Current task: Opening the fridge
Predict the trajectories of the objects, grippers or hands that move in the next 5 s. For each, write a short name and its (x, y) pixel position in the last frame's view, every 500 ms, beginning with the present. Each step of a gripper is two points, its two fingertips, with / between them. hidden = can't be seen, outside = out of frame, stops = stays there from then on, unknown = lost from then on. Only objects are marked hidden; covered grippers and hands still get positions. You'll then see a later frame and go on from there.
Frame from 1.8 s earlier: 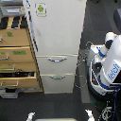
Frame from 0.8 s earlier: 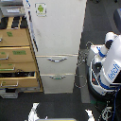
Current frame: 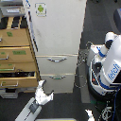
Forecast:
robot's right gripper: (46, 81)/(52, 90) (45, 69)/(53, 76) (44, 61)/(52, 67) (43, 55)/(51, 61) (43, 43)/(52, 47) (40, 37)/(50, 40) (34, 37)/(43, 40) (29, 38)/(38, 40) (30, 39)/(39, 40) (28, 36)/(37, 37) (28, 36)/(34, 37)

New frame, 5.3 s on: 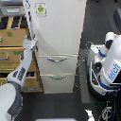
white fridge door: (56, 26) (56, 27) (55, 27) (55, 28) (54, 31) (54, 33) (55, 34) (56, 36) (57, 38) (59, 40) (66, 44)
robot's right gripper: (28, 36)/(33, 36) (30, 37)/(33, 37) (31, 38)/(33, 38) (31, 47)/(33, 47) (26, 50)/(26, 51) (12, 56)/(15, 59) outside outside (12, 51)/(20, 54) (35, 40)/(42, 45) (49, 34)/(57, 41)

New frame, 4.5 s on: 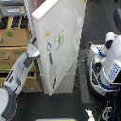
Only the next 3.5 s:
white fridge door: (59, 40) (66, 44) (74, 47) (85, 43) (96, 39) (102, 37) stops
robot's right gripper: (35, 40)/(42, 45) (49, 34)/(57, 41) (65, 39)/(73, 49) (87, 68)/(93, 86) (100, 93)/(107, 115) (63, 79)/(71, 92) (41, 81)/(50, 89) (29, 89)/(38, 94)

